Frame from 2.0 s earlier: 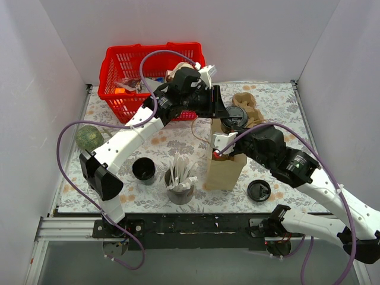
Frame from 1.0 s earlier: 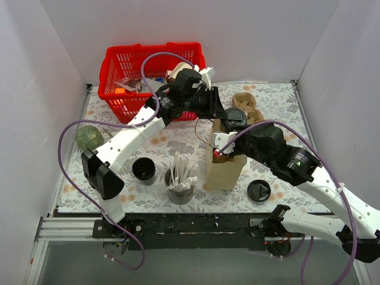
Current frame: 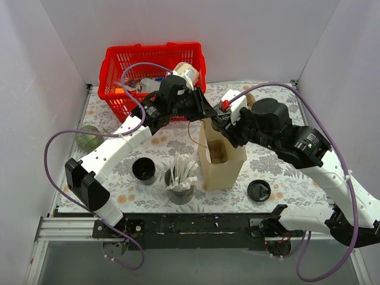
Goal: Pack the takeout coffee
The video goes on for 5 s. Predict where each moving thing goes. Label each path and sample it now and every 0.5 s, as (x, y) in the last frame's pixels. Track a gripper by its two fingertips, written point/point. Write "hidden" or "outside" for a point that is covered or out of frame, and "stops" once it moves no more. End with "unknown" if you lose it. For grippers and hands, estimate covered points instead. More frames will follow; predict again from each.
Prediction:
coffee cup with black lid: (221, 118) (219, 121) (220, 123) (221, 124) (221, 125) (221, 128) (221, 129) hidden hidden hidden hidden
robot's left gripper: (212, 114)/(216, 113) (213, 117)/(217, 115) (216, 119)/(220, 117) (216, 120)/(220, 118) (216, 119)/(220, 118) (214, 119)/(224, 116) (211, 118)/(228, 114) (207, 107)/(225, 106) (181, 110)/(201, 108) (174, 120)/(194, 116) (171, 120)/(191, 116)
robot's right gripper: (221, 132)/(229, 122) (218, 130)/(223, 124) (222, 128)/(226, 124) (221, 129)/(224, 126) (222, 127)/(222, 127) (222, 127)/(222, 127) (227, 129)/(227, 129) (220, 128)/(220, 128) (220, 140)/(220, 140) stops

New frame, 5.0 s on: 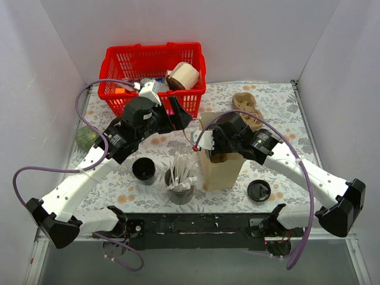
robot's right gripper: (217, 140)/(217, 140) (216, 142)/(216, 142) (217, 144)/(217, 144) (216, 145)/(216, 145) (216, 144)/(216, 144) (214, 145)/(214, 145) (214, 146)/(214, 145) (216, 147)/(216, 143) (217, 144)/(217, 139) (217, 138)/(218, 130) (218, 125)/(223, 111)

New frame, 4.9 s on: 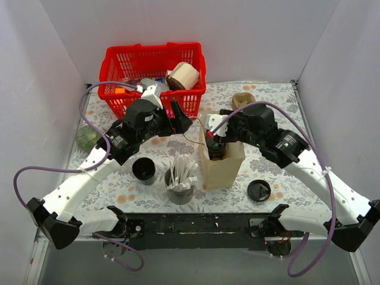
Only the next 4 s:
white wrapped straw: (179, 171) (179, 171) (179, 171) (174, 157) (166, 134) (158, 110) hidden hidden hidden
robot's left gripper: (171, 123)/(191, 121) (159, 139)/(180, 137) (164, 161)/(180, 160) (171, 163)/(174, 163) (168, 157)/(169, 157) (146, 95)/(147, 95) (203, 98)/(203, 98) (202, 119)/(218, 122) (155, 78)/(178, 73)
robot's right gripper: (218, 128)/(222, 115) (206, 128)/(214, 111) (217, 131)/(229, 117) (224, 131)/(238, 118) (229, 130)/(244, 118) (241, 119)/(259, 109) (258, 111)/(279, 105) (265, 106)/(292, 105) (289, 92)/(313, 99)

